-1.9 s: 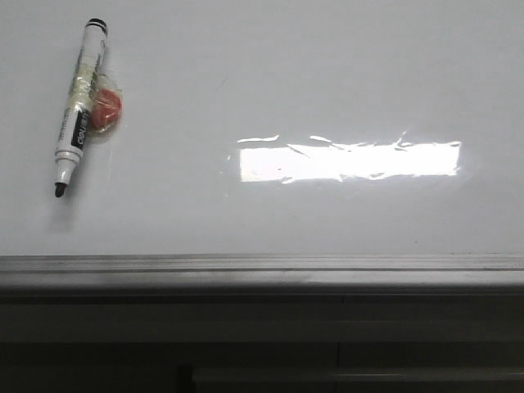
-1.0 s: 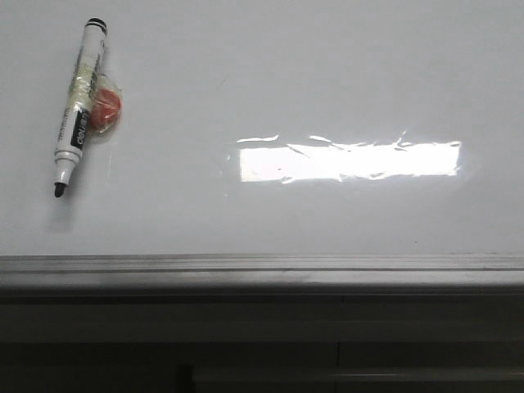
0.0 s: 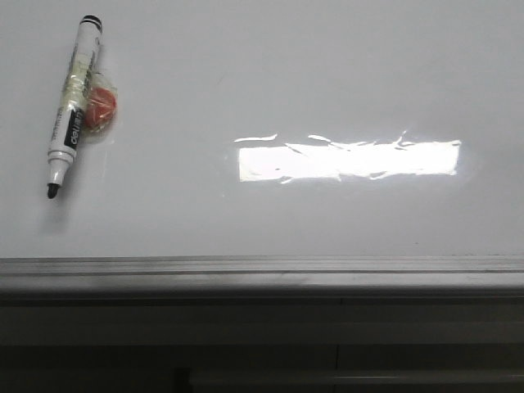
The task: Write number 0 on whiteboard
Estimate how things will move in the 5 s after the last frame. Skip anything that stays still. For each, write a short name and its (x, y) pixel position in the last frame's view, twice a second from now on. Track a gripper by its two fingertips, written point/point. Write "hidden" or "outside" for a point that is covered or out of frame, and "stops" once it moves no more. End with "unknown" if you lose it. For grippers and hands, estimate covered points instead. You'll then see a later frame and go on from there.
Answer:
white marker with taped red magnet: (77, 104) (81, 104) (86, 104) (86, 104) (93, 106) (150, 101) (205, 99) (237, 106) (236, 91) (230, 104) (240, 111)
left gripper: outside outside (8, 8)/(0, 29) (90, 131)/(29, 146) (113, 151)/(70, 147) (133, 189)/(111, 147) (148, 225)/(142, 150) (149, 242)/(140, 153) (169, 215)/(156, 129) (164, 223)/(151, 137) (160, 229)/(147, 143)
right gripper: outside outside outside outside outside outside outside outside (266, 52)/(304, 59) (251, 89)/(287, 90) (258, 112)/(292, 109)

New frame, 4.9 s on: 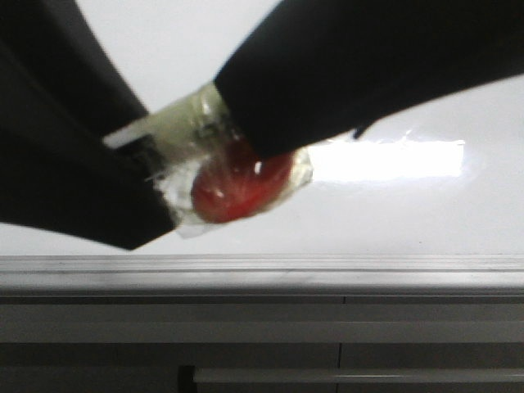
white marker with taped red magnet: (225, 115) (298, 97) (370, 51) (412, 2) (355, 17) (341, 43) (346, 84) (361, 120) (403, 103) (425, 73) (393, 76)
right gripper: (239, 119)/(274, 115) (336, 87)/(365, 88) outside outside (377, 5)/(398, 5) (349, 28)/(370, 31) (354, 73)/(376, 73) (369, 110)/(392, 109) (412, 91)/(435, 92) (433, 63)/(455, 63) (393, 76)/(417, 66)

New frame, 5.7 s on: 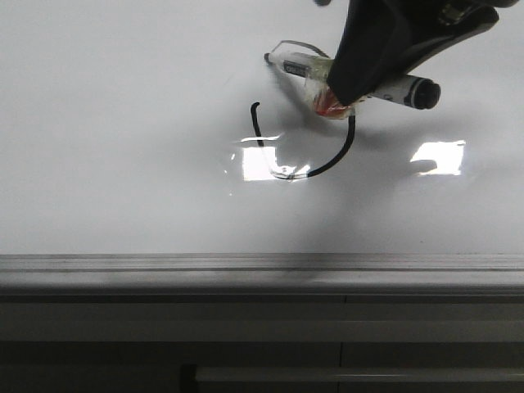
white marker with taped red magnet: (348, 80) (352, 97) (355, 115) (360, 125) hidden hidden hidden hidden hidden hidden hidden
right gripper: (338, 94)/(364, 70) (340, 115)/(367, 86) (341, 133)/(368, 102) (346, 143)/(373, 113) outside outside outside outside outside outside outside

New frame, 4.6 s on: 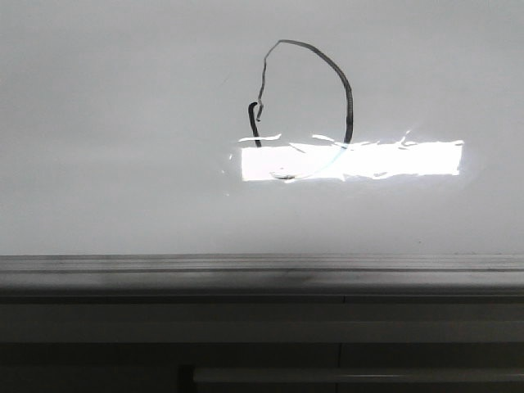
white marker with taped red magnet: hidden hidden (82, 0) hidden hidden (74, 0) (114, 67) (117, 82) (114, 87) (110, 100) (111, 100)
left gripper: outside outside outside outside outside outside (111, 95)/(75, 102) (126, 111)/(92, 116) (132, 105)/(79, 112) (141, 84)/(49, 98) outside

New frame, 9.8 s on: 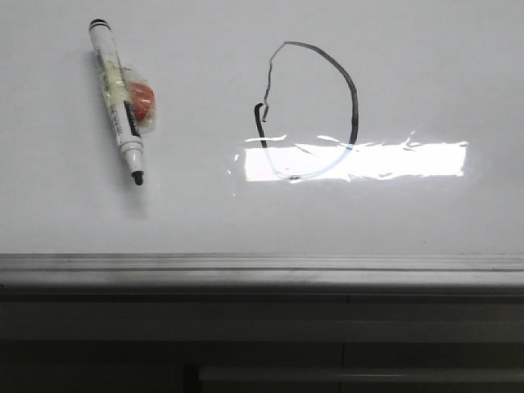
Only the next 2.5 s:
white marker with taped red magnet: (116, 100) (116, 100) (113, 100) (112, 100) (109, 101) (105, 101)

